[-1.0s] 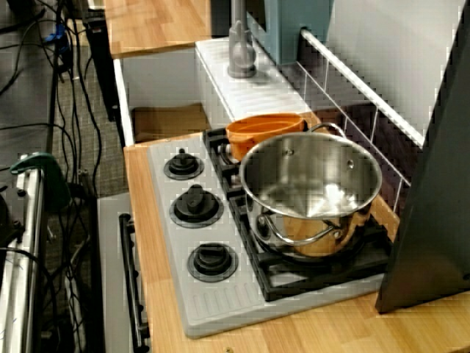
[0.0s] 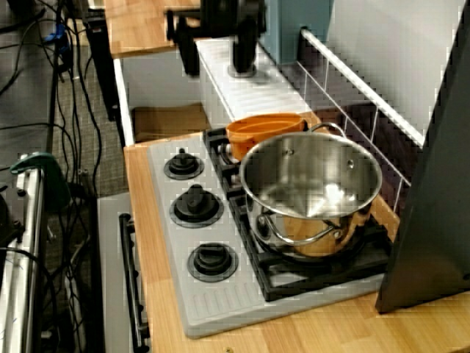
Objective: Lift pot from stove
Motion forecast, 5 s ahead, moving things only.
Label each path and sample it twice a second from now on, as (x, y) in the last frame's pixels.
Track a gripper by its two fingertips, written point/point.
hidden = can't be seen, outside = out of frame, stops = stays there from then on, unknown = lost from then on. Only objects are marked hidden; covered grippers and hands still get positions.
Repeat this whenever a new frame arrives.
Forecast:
small orange pot: (265, 137) (265, 137) (265, 137) (266, 136) (269, 134) (265, 124) (242, 95) (227, 68) (222, 50) (216, 31) (214, 17)
black robot gripper: (192, 76)/(242, 72) (191, 106)/(237, 102) (199, 129)/(242, 126) (216, 148)/(254, 144) (224, 150)/(247, 147) (223, 138)/(234, 136) (201, 110)/(211, 109) (186, 86)/(197, 84) (181, 71)/(191, 68) (175, 55)/(186, 52) (173, 42)/(183, 38)

